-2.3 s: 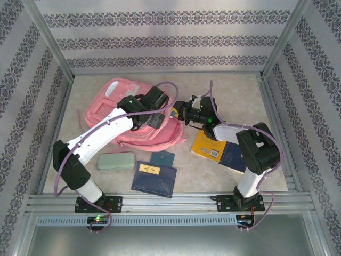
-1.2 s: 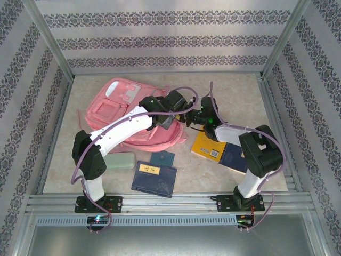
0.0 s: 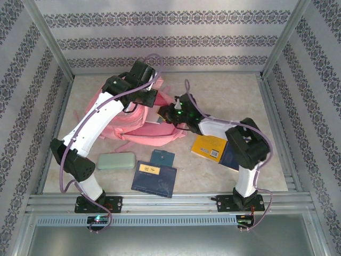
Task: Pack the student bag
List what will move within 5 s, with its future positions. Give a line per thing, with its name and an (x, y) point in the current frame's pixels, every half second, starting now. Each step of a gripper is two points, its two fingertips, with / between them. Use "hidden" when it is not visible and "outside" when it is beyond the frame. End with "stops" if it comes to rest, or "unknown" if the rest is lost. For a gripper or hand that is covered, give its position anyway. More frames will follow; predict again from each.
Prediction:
pink backpack: (136, 113) (136, 113) (136, 111) (135, 111) (130, 111) (129, 111) (129, 111) (128, 110) (126, 109) stops
white and gray notebook: (150, 114) (142, 112) hidden hidden hidden hidden hidden hidden hidden hidden hidden
small teal wallet: (162, 159) (162, 159) (162, 159) (162, 159) (162, 159) (162, 158) (164, 150) (164, 148) (168, 143) (173, 139) (174, 139)
navy book with yellow label: (154, 179) (154, 179) (154, 179) (154, 179) (154, 179) (155, 177) (164, 169) stops
robot's left gripper: (150, 98)/(150, 98) (148, 96)/(148, 97) (145, 95)/(146, 95) (148, 98)/(149, 98) (151, 107)/(152, 107) (151, 107)/(152, 107) (151, 107)/(152, 107) (150, 106)/(150, 106) (147, 103)/(147, 103) stops
robot's right gripper: (157, 113)/(158, 114) (146, 109)/(147, 110) (129, 104)/(135, 112) (154, 107)/(158, 110) (162, 153)/(162, 153) (160, 175)/(160, 175) (167, 159)/(171, 157) (165, 149)/(176, 146) (166, 143)/(176, 140) (177, 135)/(184, 135) (171, 136)/(176, 136)

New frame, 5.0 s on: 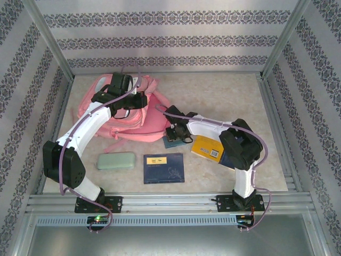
pink backpack: (125, 108) (125, 108) (124, 108) (124, 108) (125, 108) (128, 106) (133, 106) (135, 106) (136, 106) (136, 107) (136, 111)
small teal wallet: (174, 139) (174, 138) (174, 137) (176, 136) (177, 129) (173, 122) (159, 108) (150, 106) hidden hidden hidden
robot's left gripper: (146, 101)/(146, 101) (144, 100)/(145, 100) (144, 100)/(144, 100) (144, 100)/(144, 100) (144, 100)/(145, 100) (141, 94)/(142, 94) (142, 86)/(142, 86) (146, 84)/(146, 84) (146, 83)/(147, 83) (147, 85)/(148, 85) (153, 99)/(161, 97)
robot's right gripper: (170, 138)/(176, 137) (173, 136)/(174, 135) (174, 135)/(174, 135) (178, 132)/(179, 132) (183, 127)/(184, 126) (178, 112)/(178, 112) (161, 99)/(162, 99) (143, 98)/(143, 99) (128, 107)/(135, 110) (155, 106)/(161, 109) (172, 119)/(180, 119)

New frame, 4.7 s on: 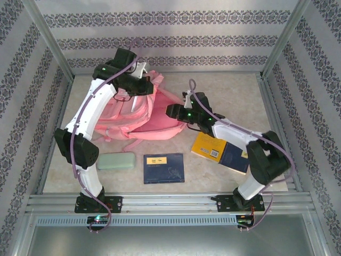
mint green pencil case: (116, 161) (116, 161) (116, 161) (116, 161) (114, 162) (112, 162) (110, 164) (120, 161) (139, 140) (148, 135) (149, 136)
robot's left gripper: (152, 92)/(152, 92) (150, 102)/(161, 99) (102, 124)/(118, 119) (102, 143)/(117, 141) (103, 142)/(117, 140) (102, 142)/(116, 139) (103, 142)/(116, 139) (103, 141)/(117, 138) (110, 140)/(127, 133) (131, 131)/(140, 125) (140, 127)/(144, 125)
robot's right gripper: (166, 110)/(173, 112) (176, 120)/(184, 119) (145, 168)/(150, 151) (127, 171)/(128, 152) (127, 172)/(129, 155) (126, 172)/(129, 156) (122, 173)/(124, 160) (130, 170)/(134, 158) (147, 151)/(155, 141) (150, 151)/(158, 142) (150, 153)/(159, 142)

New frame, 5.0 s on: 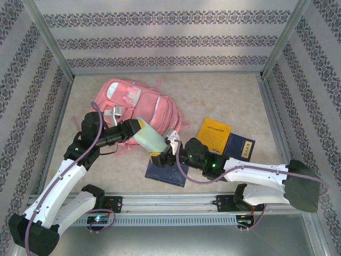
mint green pencil case: (149, 136) (152, 129) (157, 124) (159, 123) (161, 122) (163, 121) (180, 124) (197, 128) stops
robot's left gripper: (140, 127)/(144, 125) (143, 119)/(146, 116) (149, 114)/(152, 111) (151, 115)/(153, 112) (153, 114)/(154, 110) (155, 113)/(156, 109) (147, 113)/(156, 107) (151, 111)/(162, 110) (154, 114)/(162, 114) (155, 118)/(160, 118) (154, 112)/(154, 112)
robot's right gripper: (150, 153)/(159, 142) (169, 144)/(184, 133) (193, 129)/(213, 123) (189, 126)/(198, 131) (177, 124)/(179, 131) (171, 124)/(171, 129) (194, 122)/(194, 126) (205, 128)/(208, 132) stops

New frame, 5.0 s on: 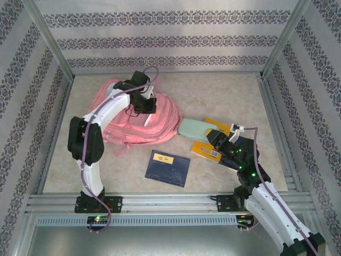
pink backpack: (136, 113) (134, 112) (135, 112) (134, 111) (134, 110) (134, 110) (133, 117) (133, 121) stops
mint green pencil case: (198, 130) (188, 127) (171, 116) hidden hidden hidden hidden hidden hidden hidden hidden
robot's left gripper: (154, 112)/(154, 112) (139, 98)/(139, 98) (142, 98)/(142, 98) (141, 95)/(141, 95) (142, 93)/(142, 93) (140, 93)/(140, 93) (143, 103)/(144, 103) (147, 115)/(152, 114) (156, 144)/(160, 145) (156, 181)/(157, 181) (164, 182)/(164, 182)
robot's right gripper: (206, 131)/(209, 134) (198, 128)/(201, 131) (178, 111)/(180, 115) (149, 117)/(151, 121) (134, 124)/(142, 130) (144, 126)/(155, 130) (166, 127)/(178, 128) (178, 140)/(189, 140) (176, 157)/(186, 153) (173, 159)/(183, 156) (173, 158)/(183, 156)

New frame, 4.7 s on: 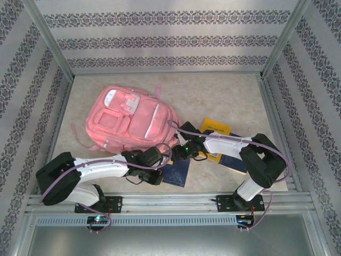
pink backpack: (132, 121) (132, 121) (133, 120) (135, 119) (136, 118) (137, 117) stops
navy book with yellow label: (168, 169) (171, 168) (174, 168) (174, 168) (181, 158) (181, 153) (180, 149) (176, 142) (164, 123) (165, 113) (164, 109)
robot's left gripper: (160, 181)/(160, 182) (165, 182)/(165, 182) (167, 180)/(167, 180) (167, 180)/(167, 180) (151, 163)/(163, 163) (158, 164)/(165, 155) (176, 153)/(177, 153) (168, 136)/(168, 135) (153, 118)/(154, 117) (154, 111)/(155, 110) (152, 107)/(152, 106)
robot's right gripper: (173, 158)/(183, 156) (175, 157)/(183, 156) (180, 158)/(187, 158) (186, 161)/(188, 161) (192, 153)/(192, 153) (197, 154)/(197, 155) (198, 155)/(199, 156) (195, 145)/(200, 151) (188, 127)/(194, 133) (168, 125)/(169, 129) (172, 119)/(172, 120)

